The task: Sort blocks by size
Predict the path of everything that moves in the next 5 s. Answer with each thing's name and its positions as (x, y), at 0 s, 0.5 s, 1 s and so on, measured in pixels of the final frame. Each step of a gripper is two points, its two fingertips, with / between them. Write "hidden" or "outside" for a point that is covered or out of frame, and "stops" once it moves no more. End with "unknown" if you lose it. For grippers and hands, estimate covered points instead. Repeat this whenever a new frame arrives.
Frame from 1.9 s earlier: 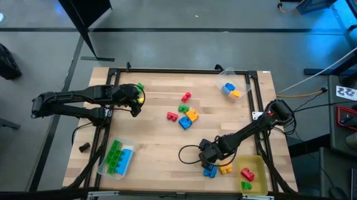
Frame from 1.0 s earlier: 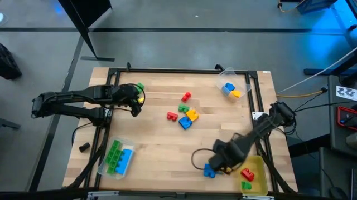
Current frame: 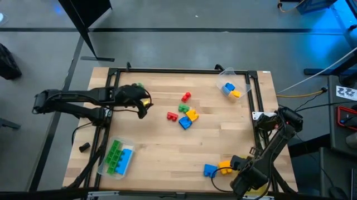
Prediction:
robot's left gripper: (151, 97)/(153, 104) (164, 105)/(165, 112) (173, 110)/(173, 117) (173, 112)/(173, 119) (173, 116)/(172, 118) (176, 119)/(176, 120) (177, 117)/(177, 119) (175, 117)/(174, 122) (174, 119)/(173, 123) (173, 120)/(173, 121) (175, 119)/(175, 124)
robot's right gripper: (250, 170)/(252, 165) (248, 171)/(252, 163) (234, 162)/(237, 154) (227, 156)/(229, 147) (211, 154)/(212, 145) (198, 141)/(200, 132) (191, 137)/(193, 128) stops

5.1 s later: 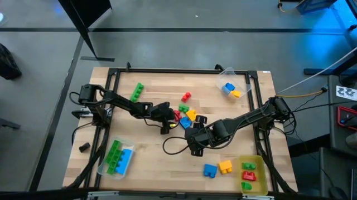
red three-stud block: (177, 115) (178, 114) (179, 113) (179, 112) (179, 112) (181, 112) (182, 112) (183, 110) (187, 111) (192, 121) (194, 133)
robot's left gripper: (176, 119)/(176, 124) (177, 118)/(178, 123) (179, 115)/(180, 120) (179, 118)/(179, 122) (179, 111)/(178, 115) (181, 110)/(181, 114) (185, 110)/(184, 113) (184, 111)/(184, 111) (187, 108)/(187, 108) (196, 118)/(196, 118) (197, 132)/(197, 132)
robot's right gripper: (190, 139)/(191, 130) (190, 139)/(191, 130) (190, 139)/(191, 130) (190, 139)/(191, 130) (190, 139)/(191, 130) (190, 139)/(191, 130) (190, 139)/(191, 130) (190, 140)/(191, 132) (195, 139)/(199, 131) (203, 137)/(207, 129) (199, 140)/(202, 131)

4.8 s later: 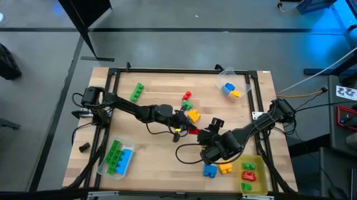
red three-stud block: (194, 132) (194, 136) (194, 138) hidden hidden hidden hidden hidden hidden (248, 177) (248, 177)
robot's left gripper: (196, 128)/(196, 128) (198, 136)/(198, 136) (197, 136)/(197, 136) (197, 134)/(196, 140) (197, 133)/(195, 139) (197, 131)/(195, 137) (186, 122)/(185, 128) (182, 121)/(181, 127) (179, 122)/(178, 128) stops
robot's right gripper: (202, 137)/(205, 129) (197, 143)/(200, 134) (198, 142)/(199, 137) (205, 154)/(205, 149) (239, 173)/(240, 168) (258, 179)/(259, 173) (258, 177)/(259, 171) (262, 184)/(267, 174) (231, 182)/(235, 172) (208, 176)/(209, 166) (210, 173)/(212, 163)

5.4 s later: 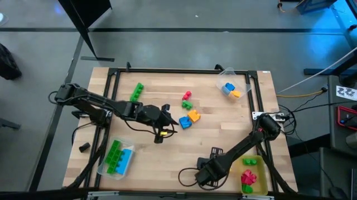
robot's left gripper: (179, 125)/(177, 131) (178, 125)/(177, 132) (178, 125)/(177, 132) (178, 124)/(177, 131) (165, 111)/(164, 118) (151, 102)/(151, 109) (139, 94)/(140, 100) (138, 93)/(139, 100) (140, 89)/(142, 96) (141, 82)/(145, 87) (138, 77)/(142, 81)
robot's right gripper: (212, 172)/(214, 162) (212, 172)/(214, 163) (210, 171)/(212, 164) (203, 158)/(205, 152) (200, 142)/(202, 136) (208, 126)/(209, 120) (215, 103)/(217, 97) (230, 80)/(233, 75) (230, 83)/(234, 78) stops

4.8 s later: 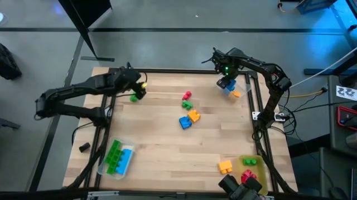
blue square block: (231, 82) (224, 81) (224, 81) (224, 81) (224, 81) (224, 81) (224, 81) (224, 81) (224, 81) hidden hidden
long green block: (137, 92) (137, 92) (137, 92) (137, 92) (137, 92) (136, 94) (134, 97) (128, 109) (115, 139) (113, 152) (118, 156)
robot's left gripper: (140, 77)/(144, 82) (134, 81)/(138, 84) (134, 87)/(138, 90) (136, 85)/(140, 87) (136, 87)/(140, 89) (139, 88)/(141, 90) (145, 88)/(145, 88) (133, 103)/(133, 103) (123, 131)/(123, 131) (128, 147)/(130, 148) (141, 141)/(142, 144)
robot's right gripper: (229, 84)/(233, 79) (227, 86)/(234, 78) (227, 86)/(234, 78) (226, 85)/(233, 78) (226, 85)/(233, 78) (226, 85)/(233, 78) (225, 85)/(233, 78) (226, 84)/(233, 77) (225, 81)/(234, 75) (215, 89)/(222, 81) (199, 93)/(204, 84)

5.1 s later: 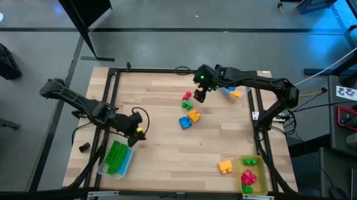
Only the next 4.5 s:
small green block: (187, 104) (187, 104) (187, 104) (187, 104) (192, 101) (202, 94) (211, 88) (213, 94) hidden hidden
robot's left gripper: (145, 137)/(146, 139) (142, 111)/(142, 115) (127, 97)/(128, 101) (127, 97)/(127, 101) (133, 103)/(133, 106) (138, 107)/(138, 110) stops
robot's right gripper: (195, 92)/(201, 83) (189, 99)/(194, 91) (185, 108)/(189, 98) (186, 108)/(190, 100) (187, 106)/(188, 103) (191, 103)/(192, 100) (205, 92)/(206, 89) (215, 89)/(217, 87) (208, 118)/(209, 115) (225, 160)/(227, 156)

